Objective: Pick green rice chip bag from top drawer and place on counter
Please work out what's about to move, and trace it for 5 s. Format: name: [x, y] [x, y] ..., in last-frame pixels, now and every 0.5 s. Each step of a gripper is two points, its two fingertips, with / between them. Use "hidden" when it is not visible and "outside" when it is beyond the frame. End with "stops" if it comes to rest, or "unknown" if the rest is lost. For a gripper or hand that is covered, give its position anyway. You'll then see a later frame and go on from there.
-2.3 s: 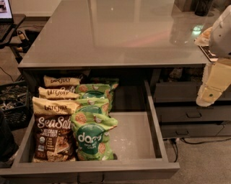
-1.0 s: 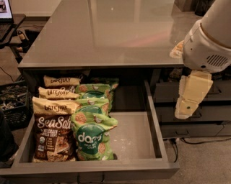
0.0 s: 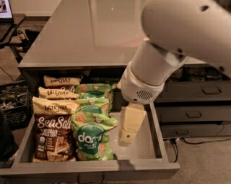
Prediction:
robot gripper: [125, 143]/[116, 87] [119, 145]/[112, 91] [108, 144]/[105, 95] [97, 144]/[99, 100] [94, 146]/[97, 104] [90, 149]/[95, 108] [86, 153]/[92, 112] [88, 145]/[91, 128] [89, 139]/[91, 132] [91, 134]/[93, 129] [92, 129]/[94, 126]

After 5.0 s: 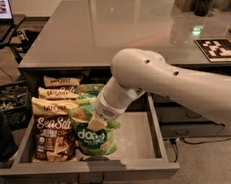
green rice chip bag: [94, 132] [97, 119] [99, 102] [100, 92] [103, 72] [105, 61] [107, 51] [110, 39] [110, 29] [105, 29] [104, 29]
robot gripper: [92, 129]/[94, 126] [96, 118]/[98, 115] [99, 101]/[100, 98] [99, 91]/[101, 88] [103, 70]/[105, 67] [104, 59]/[106, 56] [107, 49]/[109, 46] [109, 35]/[111, 32] [110, 24]/[111, 22] [105, 26]/[106, 24] [103, 26]/[105, 24]

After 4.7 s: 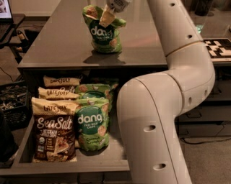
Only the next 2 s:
green rice chip bag: [103, 29] [104, 29] [104, 29] [103, 31] [101, 38]
robot gripper: [103, 26]/[105, 24] [103, 26]/[105, 24] [104, 27]/[105, 24] [103, 29]/[106, 22] [101, 37]/[106, 13]

